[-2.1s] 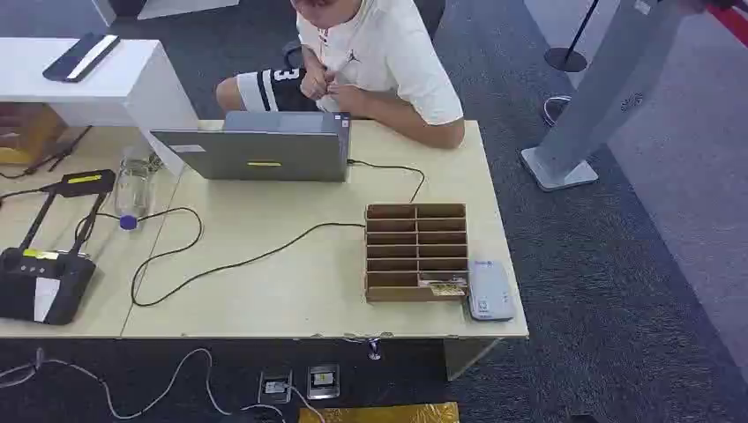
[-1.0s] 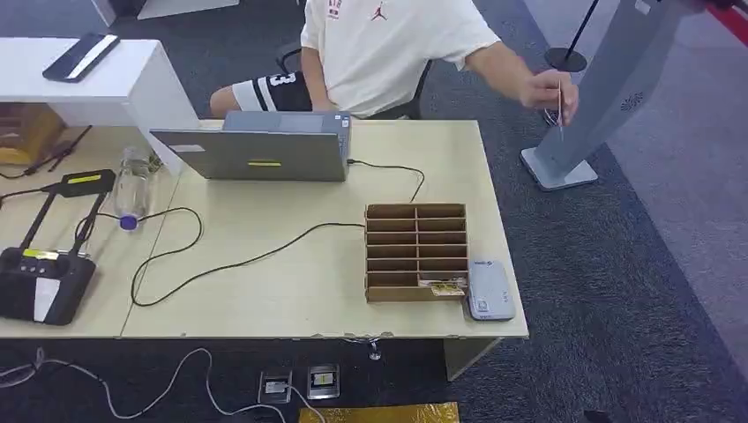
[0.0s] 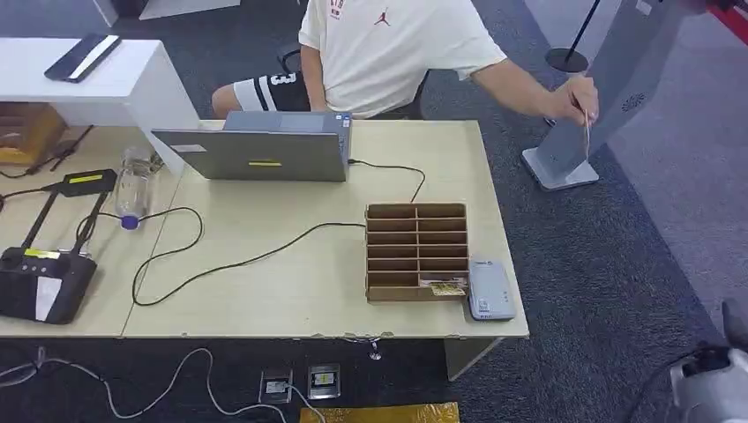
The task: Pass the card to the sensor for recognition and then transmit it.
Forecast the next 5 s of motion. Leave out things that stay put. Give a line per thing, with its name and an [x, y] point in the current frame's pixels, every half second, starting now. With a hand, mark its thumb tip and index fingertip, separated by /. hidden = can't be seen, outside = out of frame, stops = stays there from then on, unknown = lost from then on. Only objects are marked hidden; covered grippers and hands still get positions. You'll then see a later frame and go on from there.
yellow printed card: [587, 136] [559, 147] [590, 101] [575, 116] [561, 131] [573, 137] [556, 185] [539, 243] [527, 266] [522, 277] [520, 278]
robot hand: [715, 330]/[727, 301] outside [685, 151]/[685, 115] [625, 143]/[626, 109] [565, 136]/[567, 104] [561, 145]/[556, 136] [552, 193]/[543, 183] [536, 249]/[531, 238] [525, 272]/[519, 262] [520, 282]/[513, 272] [518, 283]/[510, 274]
human hand on the right: [582, 119]/[591, 117] [553, 125]/[566, 127] [576, 87]/[588, 85] [554, 105]/[567, 105] [533, 124]/[546, 125] [446, 147]/[451, 159] [422, 179]/[427, 189] [430, 185]/[434, 195] stops
human hand on the left: outside outside outside outside outside outside outside [332, 103]/[325, 110] [331, 32]/[338, 34] [321, 22]/[314, 18] [325, 52]/[317, 51]

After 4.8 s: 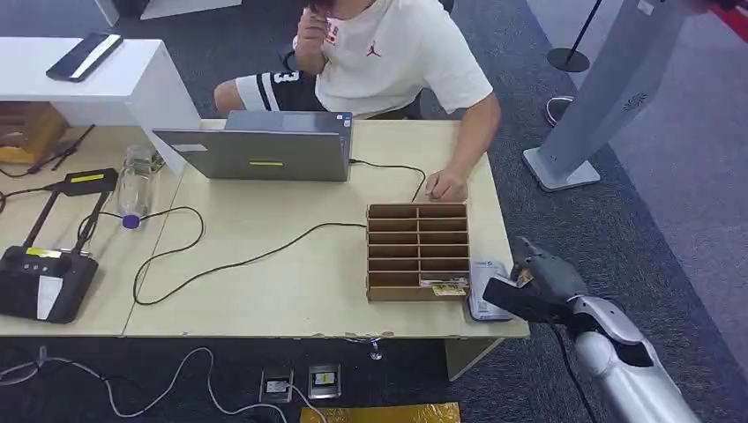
yellow printed card: [521, 279] [518, 277] [511, 279] [500, 287] [496, 290] [512, 259] [524, 205] [511, 164] [473, 152] [457, 152] [417, 102]
robot hand: [519, 284]/[512, 275] [515, 282]/[507, 273] [510, 284]/[500, 275] [499, 293]/[490, 285] [494, 296]/[485, 287] [508, 265]/[499, 256] [520, 211]/[511, 202] [508, 169]/[500, 160] [470, 157]/[462, 146] [458, 159]/[449, 143] [444, 164]/[461, 109]
human hand on the right: [428, 188]/[432, 197] [429, 188]/[434, 197] [430, 187]/[435, 196] [427, 188]/[434, 197] [429, 187]/[435, 196] [430, 187]/[436, 196] [450, 176]/[459, 196] [470, 162]/[489, 169] [449, 146]/[462, 159] [441, 145]/[452, 159] [412, 109]/[411, 117]
human hand on the left: [318, 15]/[311, 9] [335, 107]/[327, 115] outside [328, 111]/[321, 117] [328, 111]/[321, 117] [328, 111]/[321, 117] outside outside outside outside outside

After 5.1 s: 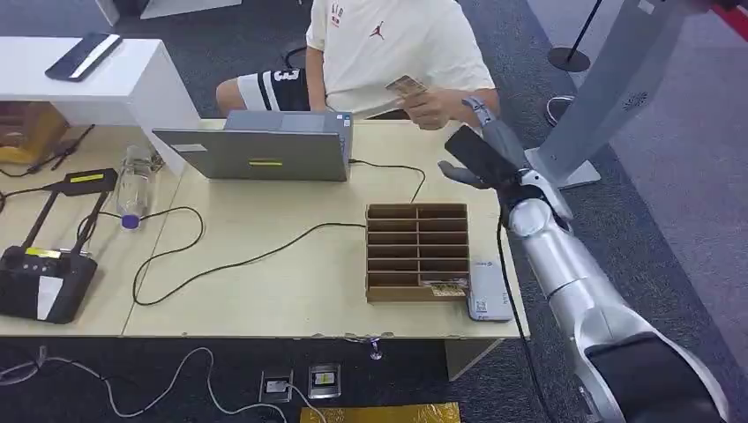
yellow printed card: [408, 89] [401, 121] [395, 148] stops
robot hand: [441, 165]/[464, 101] [447, 221]/[457, 152] [456, 268]/[456, 197] [477, 275]/[478, 211] [497, 282]/[500, 226] [477, 303]/[478, 251] [467, 307]/[470, 252] [457, 309]/[460, 243] [447, 310]/[448, 242] [443, 309]/[440, 246] [443, 304]/[440, 263]
human hand on the right: [404, 99]/[401, 106] [404, 121]/[405, 128] [402, 138]/[408, 145] [394, 137]/[400, 145] [387, 136]/[393, 145] [421, 195]/[420, 208] [423, 192]/[423, 204] [416, 165]/[420, 175] stops

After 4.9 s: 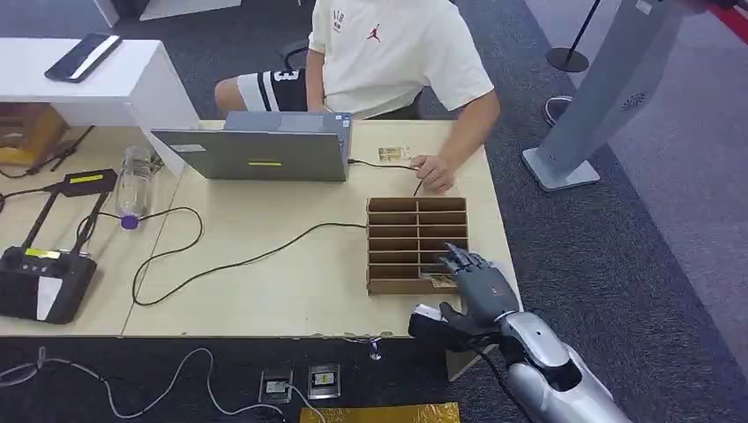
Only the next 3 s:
yellow printed card: [446, 280] [446, 285] [446, 281] [453, 247] [463, 165] [437, 161] [410, 158]
robot hand: [443, 305]/[441, 258] [443, 298]/[439, 280] [444, 292]/[441, 274] [457, 253]/[454, 232] [473, 167]/[470, 145] [457, 169]/[463, 126] [442, 171]/[457, 107]
human hand on the right: [413, 161]/[418, 174] [413, 162]/[418, 175] [412, 162]/[418, 175] [419, 160]/[425, 175] [441, 151]/[446, 174] [428, 156]/[426, 179] [414, 161]/[407, 183]

